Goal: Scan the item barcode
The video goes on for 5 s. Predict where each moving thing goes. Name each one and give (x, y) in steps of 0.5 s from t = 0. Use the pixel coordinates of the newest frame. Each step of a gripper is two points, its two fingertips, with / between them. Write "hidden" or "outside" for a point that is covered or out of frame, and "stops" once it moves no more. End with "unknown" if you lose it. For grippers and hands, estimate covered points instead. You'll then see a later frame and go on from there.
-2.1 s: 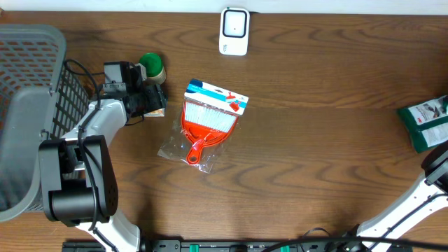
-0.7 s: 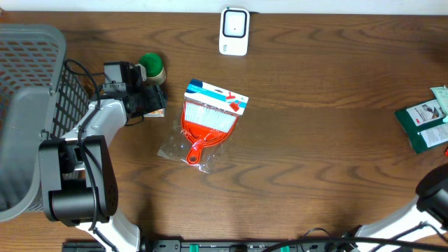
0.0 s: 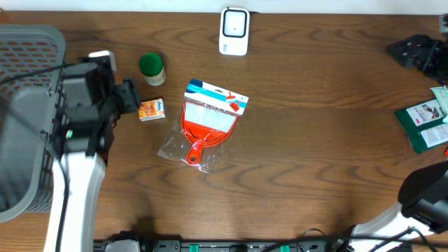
robot's left gripper: (111, 83)/(137, 80) (96, 92)/(125, 89) (98, 107)/(127, 102) (103, 108)/(130, 103) (108, 112)/(134, 107) (109, 112)/(135, 107) (132, 115)/(154, 111) (165, 117)/(185, 116) (170, 122)/(190, 121) (172, 122)/(191, 120) (180, 122)/(198, 120)
robot's right gripper: (386, 49)/(409, 60) (312, 57)/(340, 57) (223, 103)/(250, 106) (223, 139)/(249, 147) (215, 133)/(238, 142) (208, 133)/(232, 144) (207, 129)/(230, 140) (207, 128)/(230, 139) (208, 128)/(230, 139) stops

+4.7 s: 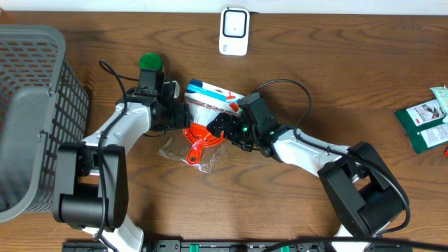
red dustpan and brush set in plastic bag: (206, 123) (206, 122) (206, 120) (206, 117) (206, 115) (213, 116) (218, 117) (226, 113) (237, 107) (262, 106) (275, 94)
robot's left gripper: (177, 121)/(195, 119) (182, 123)/(200, 120) (187, 120)/(204, 117) (187, 120)/(203, 116) (187, 120)/(203, 116) (190, 117)/(206, 114) (188, 110)/(205, 108) (181, 90)/(202, 90) (177, 92)/(199, 92) (175, 95)/(197, 94) (175, 96)/(197, 95)
robot's right gripper: (209, 128)/(230, 139) (210, 129)/(229, 138) (210, 123)/(226, 130) (217, 125)/(218, 125) (218, 125)/(219, 125) (229, 125)/(230, 125) (233, 127)/(234, 127) (240, 123)/(241, 123) (258, 116)/(259, 116) (284, 115)/(286, 115) (296, 102)/(298, 101)

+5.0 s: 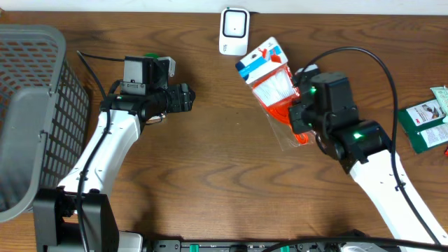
red dustpan and brush set in plastic bag: (275, 94) (269, 94) (260, 92) (248, 91) (237, 91) (236, 117) (239, 96) (247, 74) (252, 68) (255, 65) (256, 64)
robot's left gripper: (175, 96)/(197, 95) (172, 100)/(194, 98) (188, 102)/(207, 101) (194, 101)/(212, 101) (194, 101)/(211, 101) (194, 101)/(211, 101) (193, 101)/(211, 101) (192, 101)/(210, 101) (189, 78)/(206, 76) (190, 69)/(200, 59) (202, 81)/(204, 61)
robot's right gripper: (296, 102)/(298, 101) (291, 103)/(293, 102) (282, 103)/(284, 102) (281, 91)/(282, 91) (275, 92)/(275, 90) (271, 106)/(271, 103) (271, 78)/(272, 75) (275, 61)/(275, 58) (273, 59)/(273, 56) (273, 61)/(274, 58) (277, 59)/(277, 57)

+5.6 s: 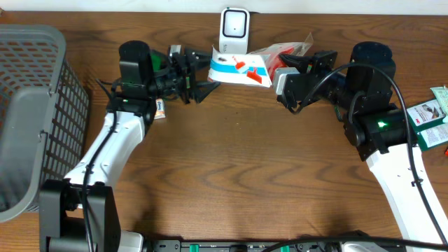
red dustpan and brush set in plastic bag: (258, 64) (257, 64) (262, 64) (268, 64) (268, 63) (261, 61) (256, 60) (252, 55) (251, 54) (255, 55) (257, 55)
robot's left gripper: (222, 82)/(222, 60) (227, 67)/(226, 53) (230, 94)/(231, 70) (233, 91)/(233, 69) (249, 103)/(252, 79) (218, 87)/(217, 64) (217, 86)/(217, 63) (216, 83)/(215, 59) (220, 59)/(214, 38) (231, 68)/(227, 45) (233, 70)/(230, 47)
robot's right gripper: (279, 61)/(280, 58) (280, 61)/(281, 58) (283, 63)/(283, 61) (285, 61)/(285, 59) (291, 55)/(292, 53) (283, 43)/(283, 43) (282, 29)/(282, 29) (281, 21)/(281, 21) (280, 21)/(280, 21) (279, 19)/(279, 19) (277, 15)/(277, 15)

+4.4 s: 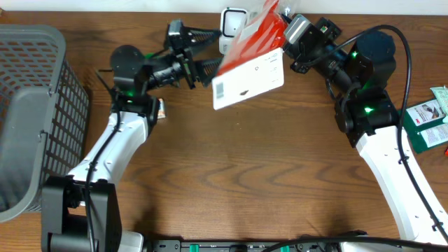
red dustpan and brush set in plastic bag: (254, 55) (258, 56) (253, 50) (247, 52) (246, 50) (247, 48) (248, 53) (249, 55) (244, 54) (240, 55) (239, 58)
robot's left gripper: (228, 65)/(224, 42) (233, 69)/(230, 47) (234, 71)/(231, 48) (234, 69)/(231, 47) (227, 47)/(226, 44) (227, 49)/(226, 46) (229, 55)/(229, 52) (230, 57)/(229, 54) (228, 57)/(228, 54) (222, 57)/(222, 55) (223, 63)/(224, 61)
robot's right gripper: (280, 19)/(280, 19) (277, 15)/(277, 15) (277, 9)/(277, 9) (271, 18)/(271, 18) (274, 25)/(274, 25) (265, 38)/(290, 9) (266, 49)/(286, 23) (257, 66)/(276, 32) (274, 85)/(300, 65) (325, 55)/(343, 55) (286, 52)/(288, 67)

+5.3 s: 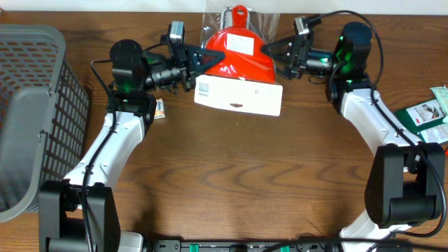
red dustpan and brush set in plastic bag: (239, 61) (243, 64) (247, 67) (257, 64) (260, 63) (261, 62) (274, 59) (297, 64) (304, 71) (298, 76) (291, 81)
robot's left gripper: (224, 63)/(224, 61) (223, 66)/(223, 64) (225, 72)/(226, 60) (225, 71)/(226, 60) (210, 69)/(213, 56) (210, 69)/(213, 56) (210, 69)/(213, 56) (210, 69)/(213, 56) (210, 73)/(213, 60) (210, 72)/(213, 60) (210, 77)/(214, 64)
robot's right gripper: (262, 49)/(262, 59) (264, 49)/(263, 51) (273, 53)/(273, 54) (285, 51)/(284, 53) (287, 51)/(286, 52) (287, 51)/(286, 52) (301, 47)/(300, 48) (317, 39)/(316, 42) (328, 97)/(328, 97) (328, 92)/(328, 92) (305, 77)/(305, 77)

